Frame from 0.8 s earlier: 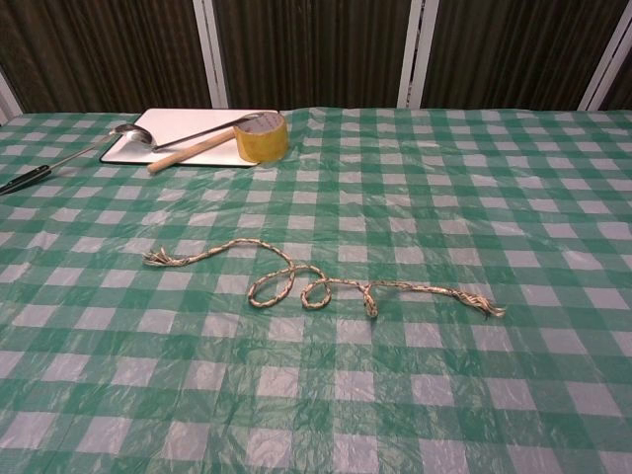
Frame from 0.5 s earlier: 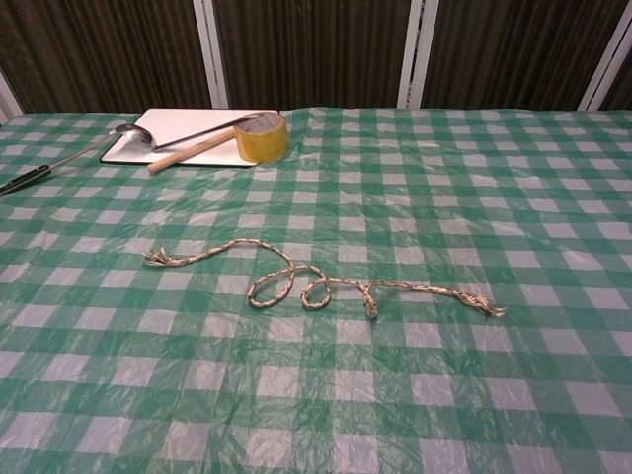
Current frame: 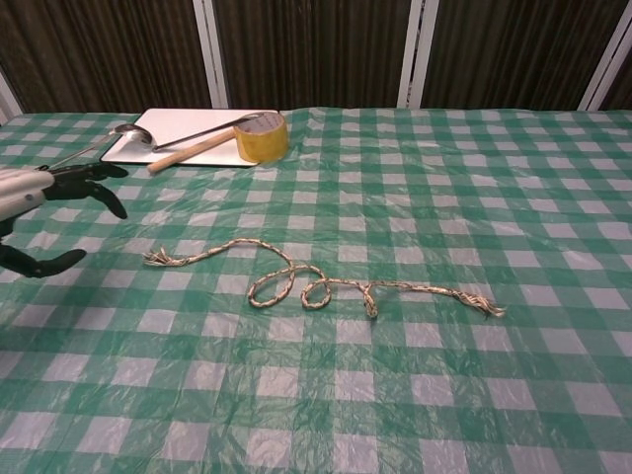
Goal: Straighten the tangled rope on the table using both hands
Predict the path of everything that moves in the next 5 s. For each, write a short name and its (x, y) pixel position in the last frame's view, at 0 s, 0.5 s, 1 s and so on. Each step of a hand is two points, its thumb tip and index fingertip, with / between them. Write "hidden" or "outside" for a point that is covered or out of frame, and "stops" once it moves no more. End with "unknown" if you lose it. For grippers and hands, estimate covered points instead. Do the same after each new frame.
beige braided rope: (315, 278) (315, 278) (315, 278) (315, 278) (313, 278) (309, 279) (304, 280) stops
left robot hand: (85, 253)/(125, 217) (148, 252)/(169, 233) (157, 261)/(175, 245) (164, 267)/(174, 256) (158, 264)/(161, 257) (140, 259)/(141, 252) (121, 258)/(122, 251) (114, 258)/(114, 252) (110, 256)/(110, 249) (109, 255)/(109, 248) (104, 249)/(104, 242)
right robot hand: outside outside outside outside outside outside (533, 296)/(503, 257) (465, 302)/(450, 277) (469, 303)/(463, 289) (474, 299)/(470, 290) (486, 293)/(490, 284)

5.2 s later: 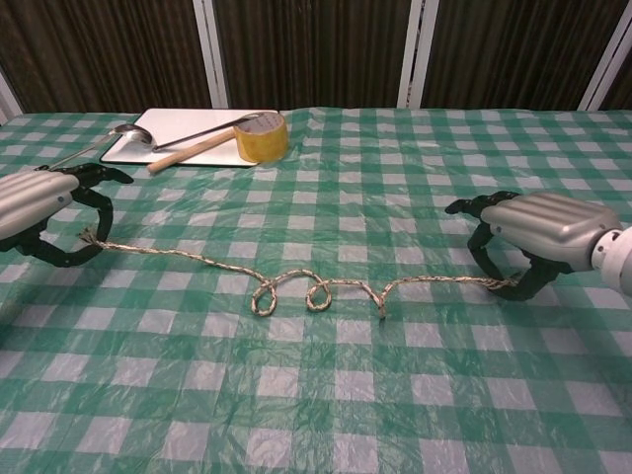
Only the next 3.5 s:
beige braided rope: (303, 275) (312, 266) (322, 229) (330, 246) (336, 254) (343, 259) stops
left robot hand: (101, 246)/(101, 240) (48, 227)/(47, 219) (10, 233)/(9, 225) (15, 246)/(16, 239) (22, 255)/(22, 248) (29, 260)/(41, 246) (20, 256)/(13, 230) outside
right robot hand: (493, 289)/(501, 281) (567, 235)/(575, 226) (630, 221)/(630, 212) (630, 239)/(630, 230) (630, 249)/(630, 241) (630, 266)/(630, 250) (630, 283)/(630, 263) outside

